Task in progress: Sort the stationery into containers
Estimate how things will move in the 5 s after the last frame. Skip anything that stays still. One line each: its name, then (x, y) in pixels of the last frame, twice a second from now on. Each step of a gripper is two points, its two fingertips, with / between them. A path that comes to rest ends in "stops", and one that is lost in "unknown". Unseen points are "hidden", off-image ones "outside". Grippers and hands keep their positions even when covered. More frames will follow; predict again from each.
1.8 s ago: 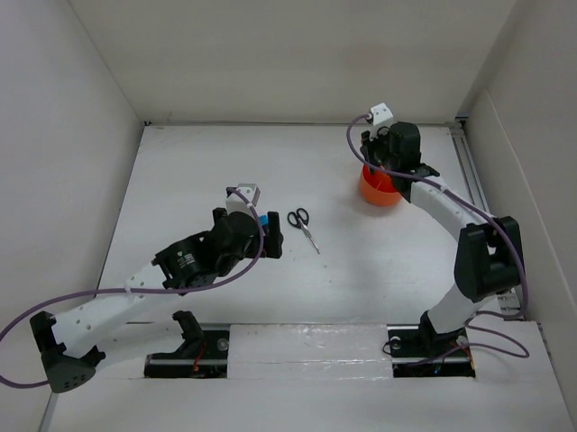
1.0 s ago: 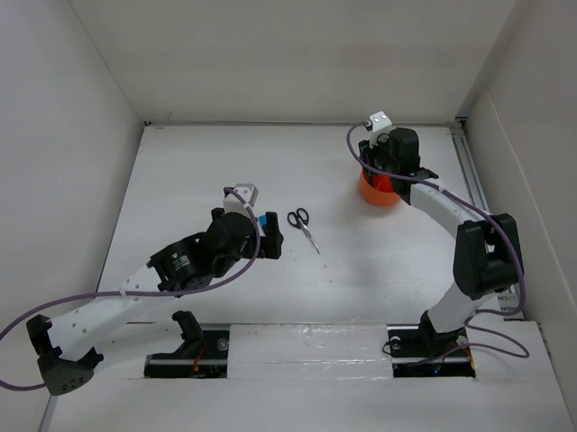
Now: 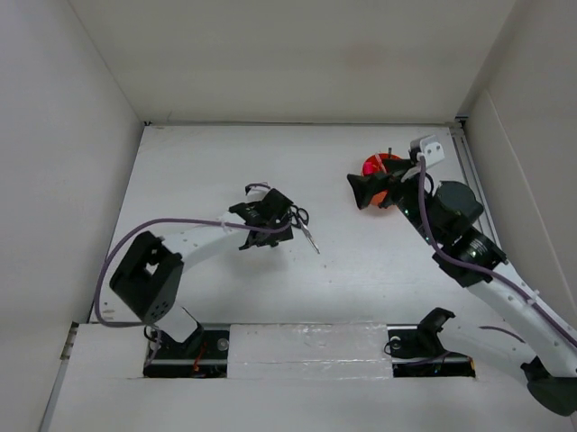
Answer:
blue-capped highlighter: (268, 231) (268, 231) (269, 231) hidden (288, 230) (288, 231) (287, 229) (296, 208) (341, 172) (366, 167) (369, 172)
robot's left gripper: (251, 241)/(282, 235) (260, 243)/(286, 233) (267, 237)/(272, 234) (272, 245)/(277, 243) (285, 240)/(290, 240) (286, 240)/(292, 241) (285, 237)/(290, 238) (270, 238)/(301, 244) (238, 230)/(275, 230) (227, 230)/(263, 229) (227, 231)/(263, 232)
robot's right gripper: (349, 172)/(381, 159) (347, 195)/(378, 180) (350, 196)/(381, 181) (356, 181)/(386, 175) (307, 198)/(328, 191) (280, 213)/(297, 207) (280, 217)/(285, 216) (282, 209)/(285, 208) (343, 144)/(347, 143) (363, 152)/(367, 151) (364, 155)/(368, 153)

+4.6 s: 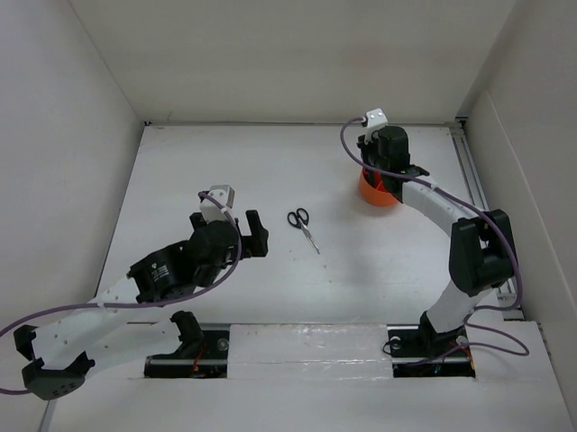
black-handled scissors: (303, 227) (303, 227) (303, 227) (303, 227) (303, 227) (303, 227) (303, 227) (301, 225) (299, 236) (310, 240) (305, 238)
robot's left gripper: (230, 231)/(266, 231) (226, 230)/(262, 231) (227, 230)/(263, 231) (241, 234)/(277, 230) (276, 209)/(305, 204) (277, 218)/(299, 215) (271, 224)/(289, 221) (283, 219)/(285, 218) (282, 224)/(283, 224) (295, 220)/(296, 220) (289, 217)/(290, 217)
robot's right gripper: (363, 154)/(367, 152) (363, 157)/(369, 155) (344, 152)/(373, 140) (331, 185)/(362, 177) (361, 197)/(394, 193) (354, 209)/(385, 203) (354, 211)/(385, 203) (355, 211)/(385, 203) (332, 225)/(357, 213) (314, 228)/(330, 214) (302, 230)/(313, 217)

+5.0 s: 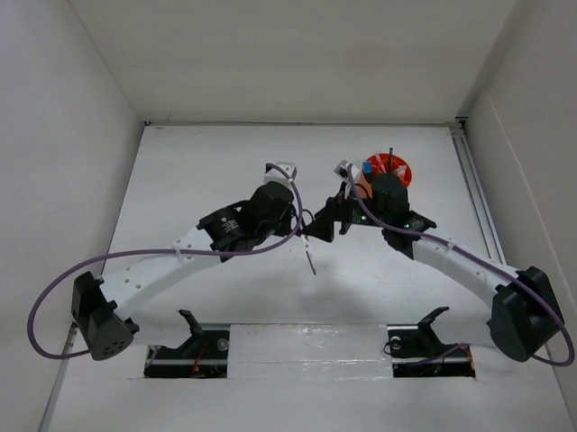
black-handled scissors: (305, 239) (306, 237) (318, 210) (368, 165) hidden hidden hidden hidden hidden hidden hidden
robot's left gripper: (289, 217)/(290, 217) (288, 217)/(289, 217) (251, 214)/(288, 216) (227, 228)/(264, 229) (234, 229)/(271, 231) stops
robot's right gripper: (302, 230)/(313, 217) (292, 232)/(293, 231) (307, 205)/(308, 203) (361, 157)/(363, 157) (411, 159)/(414, 161) (437, 158)/(438, 161) (434, 171)/(435, 174) (428, 174)/(429, 177) (417, 176)/(419, 178) (413, 176)/(415, 179) (407, 171)/(414, 183)

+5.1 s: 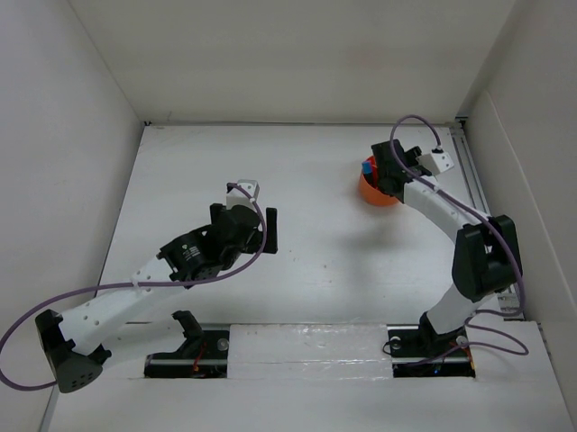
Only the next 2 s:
robot's left gripper: (239, 228)/(275, 233) (236, 227)/(272, 231) (194, 229)/(231, 217) (161, 235)/(193, 215) (152, 238)/(180, 217)
robot's right gripper: (405, 166)/(414, 182) (388, 143)/(407, 170) (360, 184)/(391, 187) (456, 232)/(478, 227) (466, 238)/(487, 233)

